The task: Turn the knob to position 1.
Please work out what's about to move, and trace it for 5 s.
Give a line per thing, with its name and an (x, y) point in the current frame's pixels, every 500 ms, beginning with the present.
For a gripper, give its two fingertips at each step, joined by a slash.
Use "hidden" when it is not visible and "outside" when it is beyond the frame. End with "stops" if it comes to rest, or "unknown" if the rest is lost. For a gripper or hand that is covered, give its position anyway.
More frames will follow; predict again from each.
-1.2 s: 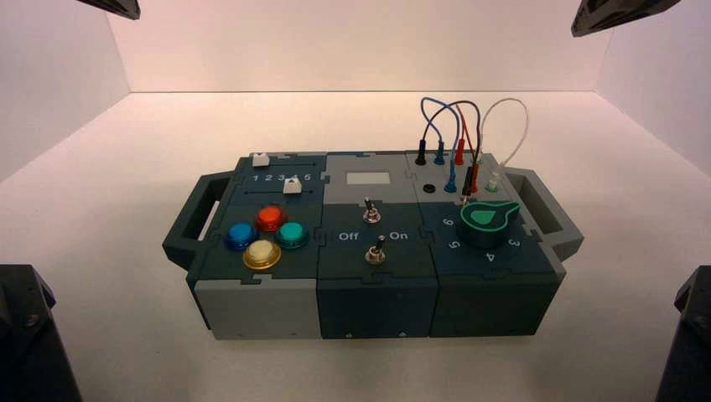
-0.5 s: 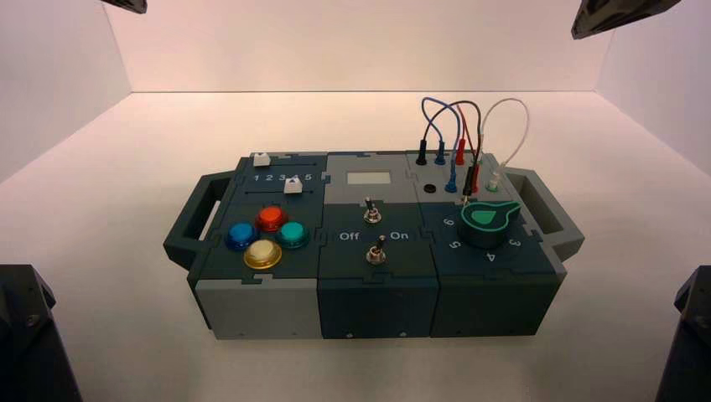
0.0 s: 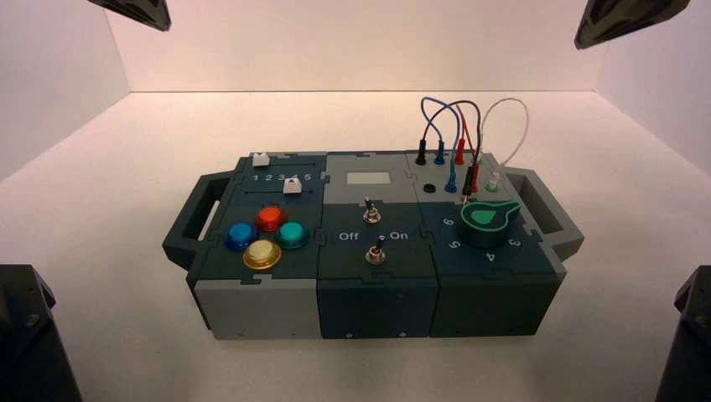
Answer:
left gripper: (166, 31)/(170, 28) (195, 46)/(201, 42) (211, 39)/(216, 36) (228, 32)/(233, 29) (247, 45)/(253, 41) (253, 48)/(259, 44) stops
right gripper: (575, 44)/(579, 49) (578, 71)/(583, 76) (582, 85)/(589, 91) (578, 112)/(587, 118) (556, 171)/(565, 176) (545, 198)/(553, 202) (529, 216)/(536, 219) (516, 223)/(521, 225) (506, 213)/(512, 215) (497, 205)/(502, 207) (487, 201)/(492, 203)

